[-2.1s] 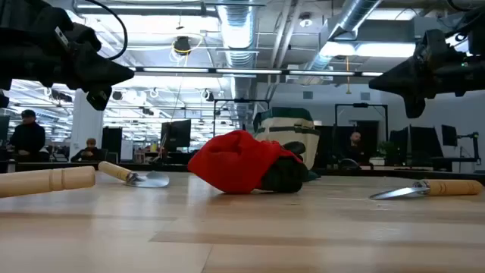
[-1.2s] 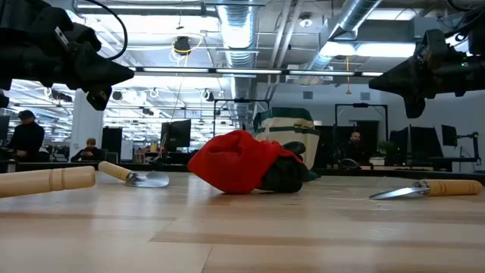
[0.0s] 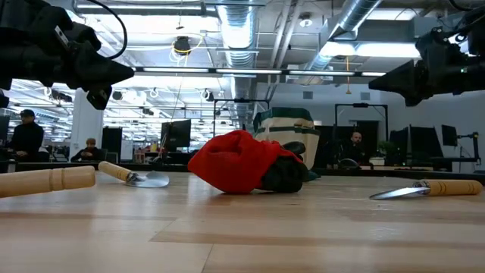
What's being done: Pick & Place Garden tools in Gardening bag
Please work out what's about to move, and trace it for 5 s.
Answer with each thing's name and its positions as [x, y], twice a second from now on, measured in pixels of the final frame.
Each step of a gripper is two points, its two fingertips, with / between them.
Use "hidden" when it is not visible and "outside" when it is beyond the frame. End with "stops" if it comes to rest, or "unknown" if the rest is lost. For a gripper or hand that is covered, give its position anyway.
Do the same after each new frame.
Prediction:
narrow trowel with wooden handle: [427, 190] [427, 190] [427, 190] [427, 190] [427, 190] [427, 190] [427, 190] [427, 189] [402, 163] [345, 97] [319, 62]
robot's left gripper: [129, 67]/[128, 66] [129, 65]/[129, 63] [133, 65]/[133, 63] [136, 67]/[136, 65] [136, 65]/[136, 64] [136, 65]/[136, 63] [138, 70]/[137, 69] [139, 72]/[139, 71] [139, 71]/[139, 69] [139, 67]/[139, 66] [141, 61]/[141, 59]
robot's right gripper: [368, 87]/[367, 88] [367, 85]/[367, 85] [370, 74]/[370, 75] [376, 3]/[372, 16] [366, 19]/[362, 41] [433, 89]/[410, 100] [444, 161]/[408, 162] [453, 208]/[414, 199] [414, 193]/[408, 192] [304, 63]/[306, 65] [317, 57]/[318, 59]

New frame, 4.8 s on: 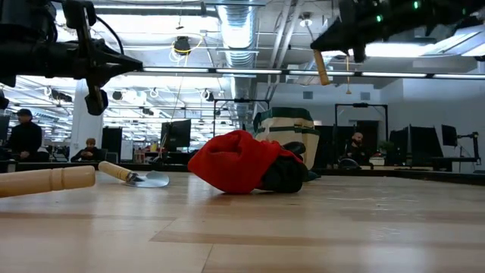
narrow trowel with wooden handle: [317, 55] [319, 73] [312, 93] [309, 99] [309, 98] [307, 97] [305, 99] [305, 100] [304, 98] [302, 101] [296, 102]
robot's left gripper: [140, 62]/[140, 60] [143, 63]/[142, 62] [143, 61]/[143, 59] [143, 59]/[143, 58] [143, 60]/[143, 59] [142, 58]/[142, 57] [167, 69]/[167, 68] [217, 125]/[217, 125] [244, 126]/[244, 126] [248, 126]/[248, 126] [249, 125]/[249, 125]
robot's right gripper: [312, 49]/[313, 51] [314, 71]/[315, 73] [308, 95]/[310, 97] [306, 92]/[308, 94] [306, 97]/[308, 99] [301, 92]/[303, 94] [302, 98]/[304, 101] [302, 98]/[303, 100] [300, 96]/[302, 98] [298, 102]/[299, 105] [291, 100]/[292, 102]

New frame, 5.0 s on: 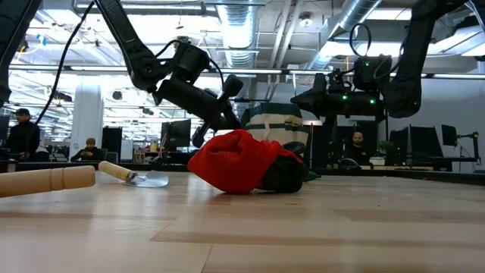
narrow trowel with wooden handle: [296, 102] [295, 104] [293, 111] hidden hidden hidden hidden hidden hidden hidden hidden
robot's left gripper: [249, 125]/[249, 125] [249, 124]/[249, 124] [249, 124]/[249, 124] [249, 123]/[250, 123] [250, 122]/[250, 122] [250, 121]/[250, 121] [250, 119]/[250, 119] [252, 115]/[252, 114] [246, 96]/[246, 95] stops
robot's right gripper: [291, 100]/[292, 102] [289, 101]/[290, 103] [289, 111]/[290, 113] [287, 113]/[288, 116] [287, 100]/[289, 105] [281, 97]/[285, 102] [260, 83]/[268, 84] [252, 100]/[262, 98] [255, 103]/[263, 100] [260, 108]/[261, 107] [259, 102]/[259, 102]

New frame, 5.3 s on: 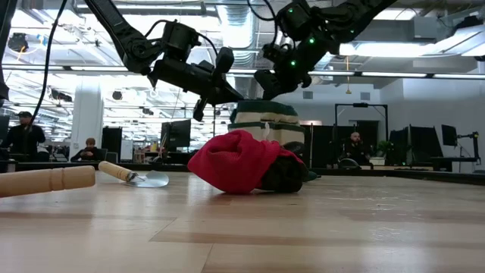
narrow trowel with wooden handle: [277, 112] [286, 113] [294, 113] [299, 114] [301, 121] [298, 128] [298, 129] [298, 129] [298, 129] [300, 129] [306, 131]
beige and green gardening bag: [269, 141] [267, 141] [266, 141] [265, 141] [267, 141] [267, 141] [267, 141] [267, 141] [267, 141] [271, 141] [283, 142]
robot's left gripper: [245, 95]/[246, 95] [245, 95]/[246, 95] [245, 95]/[246, 95] [245, 95]/[246, 95] [246, 95]/[246, 95] [246, 95]/[246, 95] [245, 94]/[245, 94] [217, 78]/[217, 78] [194, 96]/[194, 96] [226, 134]/[226, 134] [255, 135]/[255, 135]
robot's right gripper: [265, 100]/[265, 100] [284, 88]/[284, 88] [289, 84]/[289, 84] [302, 89]/[302, 89] [303, 100]/[303, 100] [300, 107]/[300, 107] [302, 98]/[306, 97] [295, 48]/[304, 47] [314, 16]/[322, 17] [328, 6]/[335, 6] [329, 7]/[337, 6]

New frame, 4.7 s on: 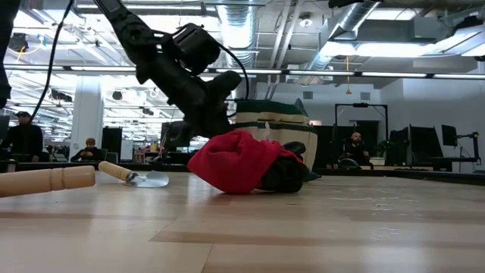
wide trowel with wooden handle: [133, 175] [133, 175] [133, 175] [133, 175] [133, 175] [133, 175] [133, 175] [133, 175] [134, 175] [144, 168] [199, 118]
beige and green gardening bag: [274, 141] [289, 142] [299, 143] stops
robot's left gripper: [239, 134]/[239, 134] [266, 132]/[266, 132] [282, 119]/[282, 119] [238, 74]/[238, 74] [135, 56]/[133, 44] [118, 92]/[93, 74] [125, 135]/[97, 122] [133, 155]/[105, 147] [135, 176]/[110, 170] [123, 182]/[115, 180] [207, 110]/[206, 107]
robot's right gripper: [329, 5]/[337, 5] [330, 8]/[338, 7] [330, 12]/[338, 12] [327, 1]/[337, 6] outside outside outside/[339, 2] outside/[339, 3] stops

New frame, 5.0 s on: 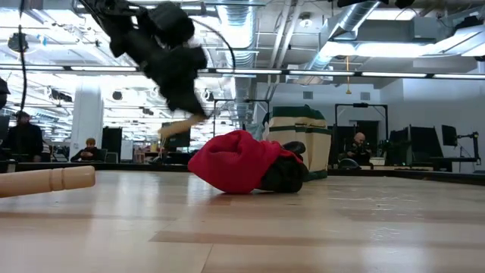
wide trowel with wooden handle: [199, 118] [226, 61] [222, 83] [241, 90] [260, 98] [266, 97] [264, 91] [258, 98] [270, 113] [276, 102] [280, 101]
robot's left gripper: [207, 110]/[206, 107] [228, 60]/[230, 57] [228, 87]/[229, 84] [256, 90]/[256, 87] [270, 96]/[270, 93] [280, 89]/[280, 86] [283, 88]/[283, 85] [262, 100]/[262, 98] [278, 113]/[278, 111] [284, 98]/[284, 95] [287, 96]/[287, 93]
robot's right gripper: [328, 0]/[337, 5] [321, 10]/[329, 14] [319, 19]/[328, 24] stops

